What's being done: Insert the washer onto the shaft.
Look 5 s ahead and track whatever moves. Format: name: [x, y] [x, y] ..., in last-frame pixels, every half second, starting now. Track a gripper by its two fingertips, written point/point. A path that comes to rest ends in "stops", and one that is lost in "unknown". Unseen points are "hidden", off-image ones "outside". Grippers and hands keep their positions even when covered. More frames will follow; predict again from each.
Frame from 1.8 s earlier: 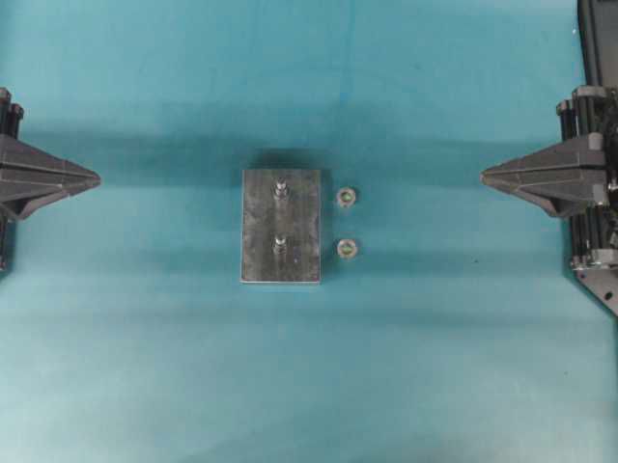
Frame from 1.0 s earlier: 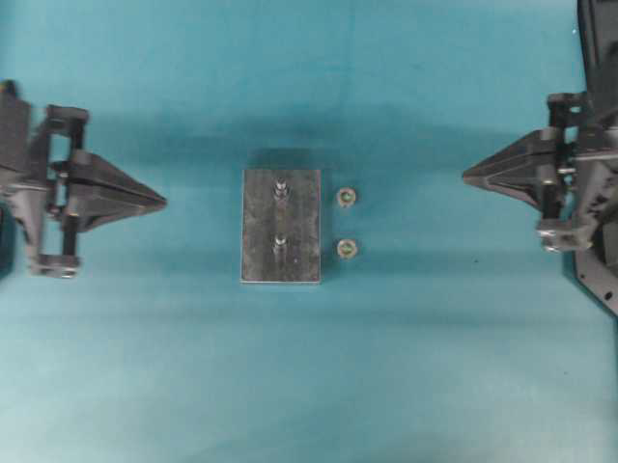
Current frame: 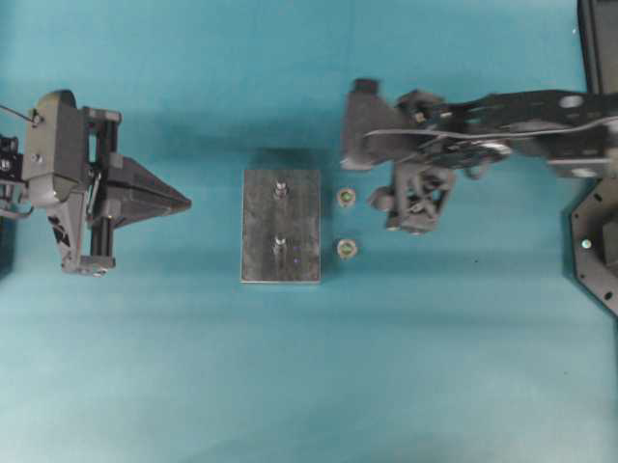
metal washer: [346, 197] [346, 197] [346, 197] [346, 197] [346, 196] [321, 183] [293, 182] [283, 188] stops
left gripper: [190, 202]/[190, 205] [193, 205]/[193, 208] [194, 205]/[194, 209] [195, 207]/[195, 211] [199, 210]/[199, 213] [201, 210]/[201, 214] [201, 210]/[201, 214] [201, 210]/[201, 214] [201, 210]/[201, 214] [199, 216]/[199, 220] [200, 218]/[200, 222]
right gripper: [371, 197]/[371, 202] [351, 189]/[352, 216] [346, 189]/[347, 216] [345, 190]/[345, 206] [344, 189]/[344, 204] [320, 176]/[320, 190] [292, 175]/[292, 189] [282, 181]/[282, 196] [280, 183]/[280, 199] [279, 182]/[278, 204] [285, 181]/[284, 205]

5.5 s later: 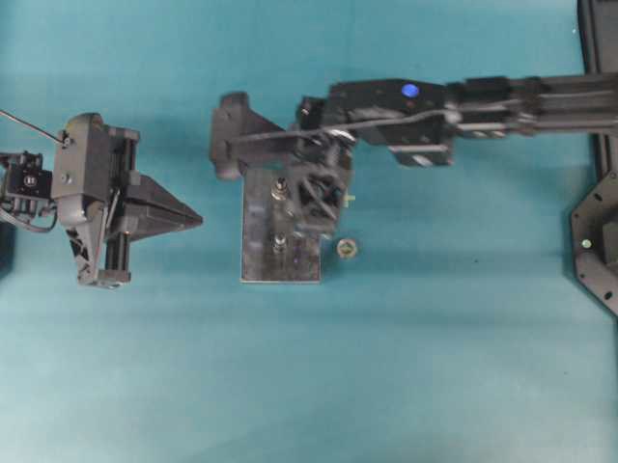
metal washer: [347, 248] [347, 248] [347, 248] [345, 247] [341, 244] [338, 241] [319, 240] [290, 240] [282, 241] [280, 242] hidden
left gripper: [202, 219]/[202, 223] [206, 222]/[206, 225] [210, 223]/[210, 227] [212, 224]/[212, 228] [213, 224]/[213, 228] [214, 225]/[214, 228] [214, 226]/[214, 230] [214, 227]/[214, 231] [210, 228]/[210, 232] [205, 229]/[205, 232] [202, 228]/[202, 232]
right gripper: [292, 179]/[292, 205] [337, 221]/[337, 245] [344, 237]/[343, 259] [344, 239]/[343, 258] [340, 236]/[339, 253] [337, 234]/[336, 249] [318, 232]/[319, 247] [290, 232]/[291, 248] [281, 233]/[282, 249] [279, 234]/[280, 250] [277, 234]/[276, 254]

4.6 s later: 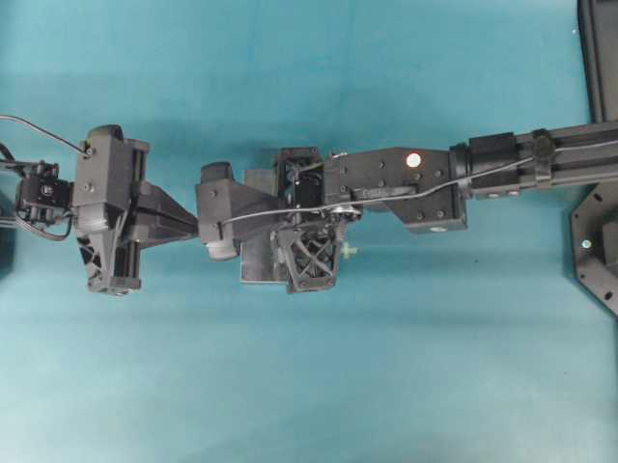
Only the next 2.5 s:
right gripper: [279, 234]/[280, 250] [276, 234]/[275, 256] [272, 222]/[270, 243] [289, 214]/[286, 245] [306, 205]/[303, 244] [318, 191]/[316, 234]

